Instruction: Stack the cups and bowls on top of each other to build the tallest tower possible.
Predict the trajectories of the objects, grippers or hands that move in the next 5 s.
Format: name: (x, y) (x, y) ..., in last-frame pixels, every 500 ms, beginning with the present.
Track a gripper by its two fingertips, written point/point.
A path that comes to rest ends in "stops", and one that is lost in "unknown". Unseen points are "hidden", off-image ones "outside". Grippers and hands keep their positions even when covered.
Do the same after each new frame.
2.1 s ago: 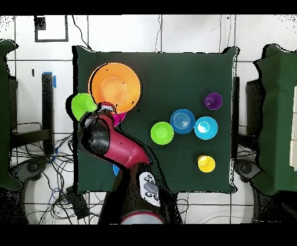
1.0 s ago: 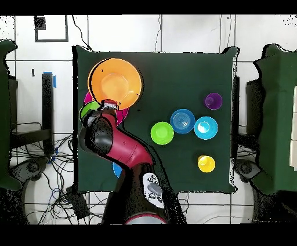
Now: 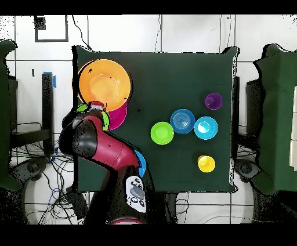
large orange bowl: (104, 85) (103, 83) (107, 82) (107, 82) (107, 83) (106, 86) (102, 93) (104, 96) (99, 96) (90, 100) (85, 100)
lime green bowl: (92, 119) (95, 118) (103, 116) (104, 116) (103, 116) (103, 117) (107, 117) stops
gripper: (101, 106)/(101, 106) (100, 104)/(100, 104) (106, 102)/(106, 102) (105, 102)/(105, 102) (105, 103)/(105, 103) (106, 107)/(106, 107) (101, 115)/(101, 115) (100, 118)/(100, 118) (100, 118)/(100, 118) (92, 121)/(92, 121) (84, 124)/(84, 124)

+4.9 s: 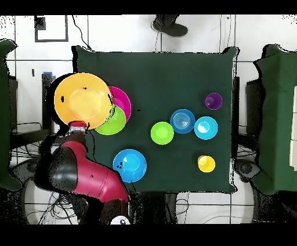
large orange bowl: (84, 102) (93, 95) (100, 91) (98, 93) (97, 99) (99, 105) (97, 110) (97, 112) (103, 112) (106, 114) (99, 117)
gripper: (84, 124)/(84, 124) (91, 118)/(91, 118) (98, 113)/(98, 113) (92, 116)/(92, 116) (92, 122)/(92, 122) (96, 128)/(96, 128) (94, 134)/(94, 134) (95, 135)/(95, 135) (102, 134)/(102, 134) (104, 136)/(104, 136) (98, 139)/(98, 139)

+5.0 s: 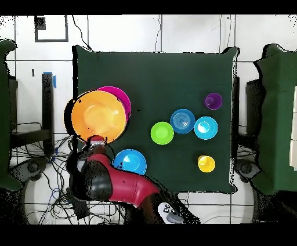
large orange bowl: (99, 117) (104, 119) (106, 120) stops
gripper: (99, 139)/(99, 139) (98, 138)/(98, 141) (96, 135)/(97, 144) (96, 132)/(96, 142) (95, 129)/(96, 138) (96, 125)/(96, 134) (109, 121)/(109, 132) (129, 121)/(127, 130) (149, 121)/(147, 130) (142, 121)/(140, 130) (131, 121)/(130, 130)

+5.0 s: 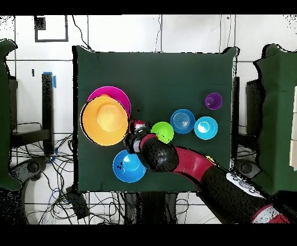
gripper: (130, 121)/(129, 130) (131, 120)/(130, 129) (136, 120)/(135, 129) (159, 118)/(159, 127) (169, 117)/(170, 126) (160, 125)/(162, 135) (168, 140)/(168, 150) (174, 146)/(172, 156) (165, 147)/(163, 157) (157, 147)/(157, 157) (153, 149)/(152, 159)

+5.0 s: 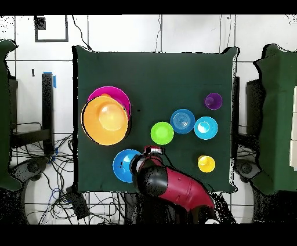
gripper: (155, 149)/(154, 158) (146, 150)/(146, 160) (140, 149)/(140, 158) (148, 147)/(148, 155) (154, 143)/(153, 152) (134, 142)/(132, 151) (123, 150)/(118, 158) (138, 149)/(131, 156) (150, 149)/(143, 155) (150, 149)/(142, 155) (151, 143)/(144, 149)

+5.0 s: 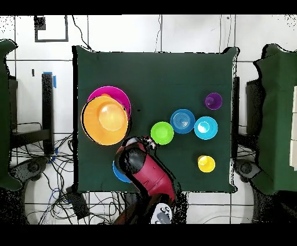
gripper: (151, 143)/(144, 149) (153, 141)/(146, 147) (146, 139)/(139, 145) (141, 139)/(135, 145) (142, 145)/(136, 151) (142, 148)/(137, 154) (142, 150)/(137, 157) (140, 152)/(135, 159) (139, 152)/(135, 159) (138, 156)/(137, 157) (137, 157)/(137, 157)

